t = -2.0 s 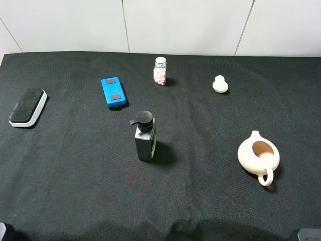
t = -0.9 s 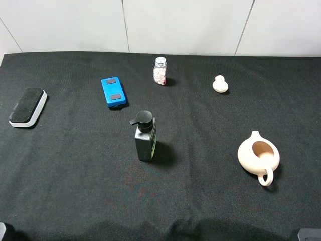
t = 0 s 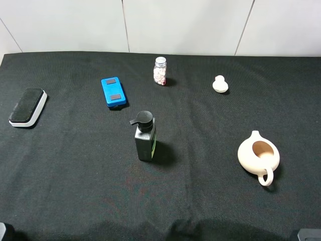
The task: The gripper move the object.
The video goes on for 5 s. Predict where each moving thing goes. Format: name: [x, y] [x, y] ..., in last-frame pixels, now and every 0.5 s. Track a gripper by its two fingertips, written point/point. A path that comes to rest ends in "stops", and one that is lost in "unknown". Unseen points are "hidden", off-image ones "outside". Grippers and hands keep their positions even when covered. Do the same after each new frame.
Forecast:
black robot gripper: outside outside outside [273, 49]/[318, 46] [260, 48]/[301, 46] [240, 52]/[278, 48] [218, 58]/[252, 51] [211, 68]/[243, 60] [207, 78]/[237, 69] [206, 86]/[235, 77] [208, 89]/[234, 80]

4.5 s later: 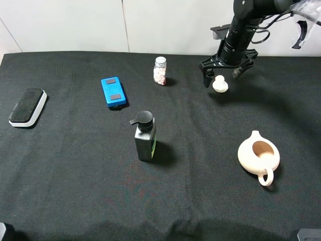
small white duck figurine: [220, 84] [220, 84] [220, 84] [222, 84] [224, 82] [226, 75] [229, 67] [222, 64] [207, 64] [184, 72] [160, 80]
black robot gripper: [206, 86]/[235, 77] [208, 88]/[234, 80] [209, 91]/[233, 83] [215, 91]/[229, 86] [217, 90]/[229, 85] [218, 82]/[231, 77] [220, 73]/[233, 69] [212, 70]/[226, 64] [197, 71]/[211, 64] [174, 79]/[188, 71] [150, 88]/[165, 78]

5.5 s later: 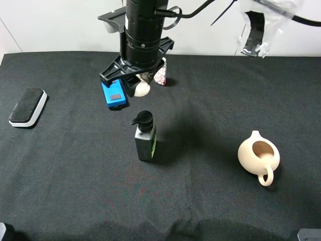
small white duck figurine: [141, 87] [122, 95] [106, 107] [110, 123] [113, 131] [114, 134] [115, 136] stops
black robot gripper: [130, 96]/[145, 85] [112, 104]/[126, 92] [96, 116]/[111, 104] [101, 132]/[115, 120] [105, 140]/[119, 128] [105, 144]/[123, 128] [105, 148]/[126, 129] [102, 144]/[125, 122] [98, 140]/[124, 115] [93, 124]/[122, 97] [87, 103]/[119, 76]

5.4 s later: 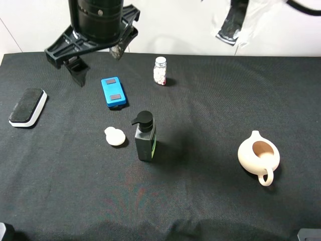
black robot gripper: [81, 85]/[117, 58] [99, 82]/[136, 50] [129, 94]/[169, 62] [172, 96]/[214, 68] [222, 98]/[269, 75] [270, 108]/[312, 89] [289, 117]/[320, 99] outside outside outside outside

